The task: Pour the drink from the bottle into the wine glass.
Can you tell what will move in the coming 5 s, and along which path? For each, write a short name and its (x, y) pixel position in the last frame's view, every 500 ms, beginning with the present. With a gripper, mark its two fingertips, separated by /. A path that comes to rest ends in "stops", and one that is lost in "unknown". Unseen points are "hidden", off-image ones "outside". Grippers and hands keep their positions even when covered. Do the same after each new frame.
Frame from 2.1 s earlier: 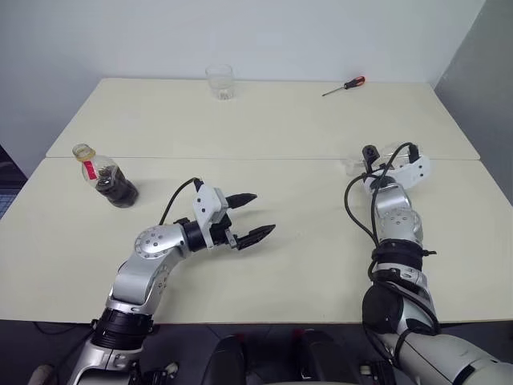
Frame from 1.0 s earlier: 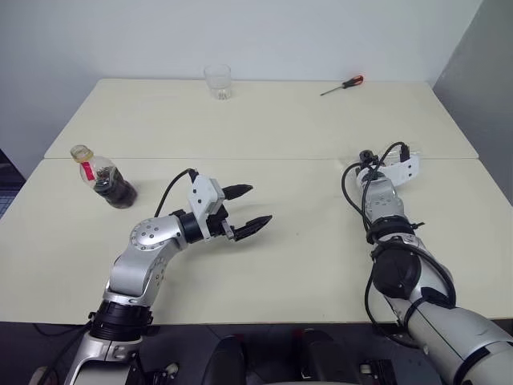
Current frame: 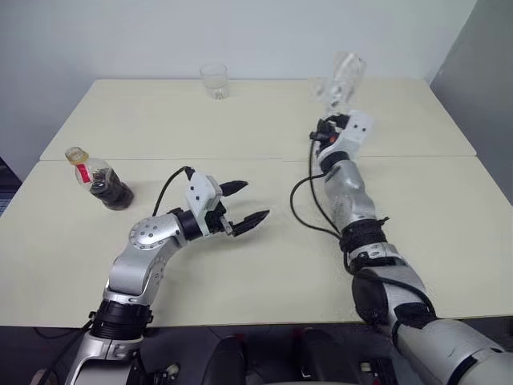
clear wine glass: (341, 90) (294, 109) (268, 133) (269, 142) (270, 151) (273, 152) (278, 152) stops
plastic drink bottle with red label: (102, 181) (104, 180) (107, 179) (104, 180) (102, 182) (104, 181) (110, 179) (114, 177) stops
left gripper: (248, 183)/(269, 211) (215, 197)/(243, 219) (179, 219)/(213, 234) (185, 212)/(219, 227) (191, 204)/(224, 220) (193, 202)/(226, 218) (184, 209)/(218, 221) (143, 218)/(185, 219) (99, 214)/(147, 206) (84, 201)/(131, 193) (84, 184)/(131, 177)
right gripper: (328, 117)/(337, 115) (288, 139)/(297, 137) (269, 160)/(277, 159) (266, 171)/(276, 168) (262, 181)/(274, 177) (257, 189)/(282, 179) (278, 211)/(304, 195) (300, 239)/(321, 213) (289, 248)/(308, 208) (287, 261)/(303, 215) (277, 248)/(295, 208)

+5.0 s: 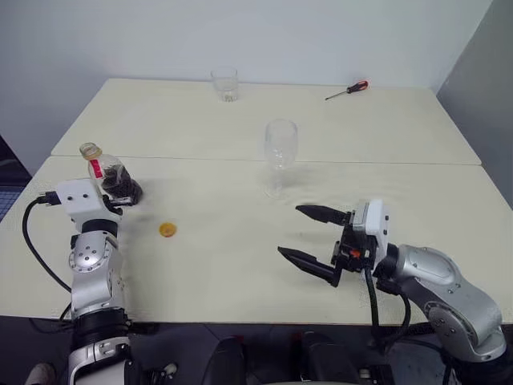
plastic drink bottle with red label: (114, 177) (114, 177) (115, 176) (118, 174) (136, 128) (220, 104) (233, 110) (234, 106) (235, 100) (234, 95) (236, 91)
left gripper: (84, 184)/(131, 177) (91, 172)/(136, 167) (93, 164)/(137, 159) (101, 166)/(128, 161) (120, 120)/(150, 119) (215, 94)/(238, 103) (236, 94)/(253, 110) (242, 89)/(251, 113) (244, 87)/(248, 112) (244, 82)/(247, 108) (248, 80)/(244, 107)
right gripper: (277, 248)/(295, 208) (276, 240)/(294, 203) (276, 238)/(295, 202) (276, 239)/(295, 203) (277, 215)/(299, 182) (296, 166)/(324, 141) (298, 142)/(328, 118) (300, 136)/(330, 114) (296, 139)/(325, 118) (279, 142)/(306, 119) (277, 140)/(305, 116)

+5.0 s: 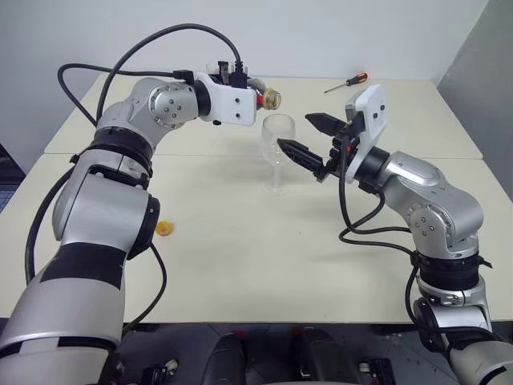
plastic drink bottle with red label: (236, 91) (235, 90) (235, 86) (235, 82) (234, 83) (233, 79) (231, 73) (232, 74) (233, 75) (233, 83) (235, 74)
left gripper: (248, 80)/(244, 107) (248, 79)/(243, 106) (248, 76)/(242, 103) (249, 72)/(242, 99) (249, 74)/(241, 100) (248, 70)/(240, 96) (246, 64)/(237, 91) (247, 65)/(238, 91) (247, 63)/(240, 90) (243, 70)/(243, 97) (237, 62)/(250, 81)
right gripper: (277, 140)/(305, 116) (278, 140)/(306, 115) (279, 138)/(308, 115) (280, 138)/(309, 115) (281, 139)/(309, 116) (281, 138)/(309, 116) (282, 139)/(309, 116) (283, 139)/(309, 116) (285, 139)/(311, 115) (289, 137)/(316, 114) (285, 150)/(309, 122)

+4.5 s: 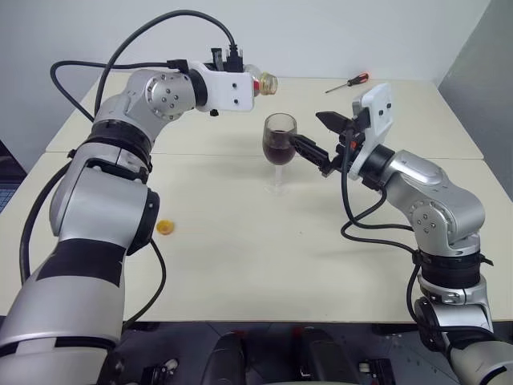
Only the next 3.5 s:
plastic drink bottle with red label: (233, 83) (235, 74) (227, 68) (125, 88) (105, 141) (122, 161) stops
left gripper: (243, 70)/(243, 97) (237, 62)/(250, 81) (219, 61)/(245, 70) (110, 83)/(139, 81) (90, 135)/(117, 130) (106, 154)/(135, 149) (101, 155)/(145, 151) (102, 164)/(147, 160)
right gripper: (289, 137)/(316, 114) (285, 150)/(309, 122) (276, 169)/(300, 138) (266, 204)/(285, 162) (262, 197)/(283, 156) (262, 190)/(284, 151) (263, 187)/(285, 150) (265, 190)/(288, 153)

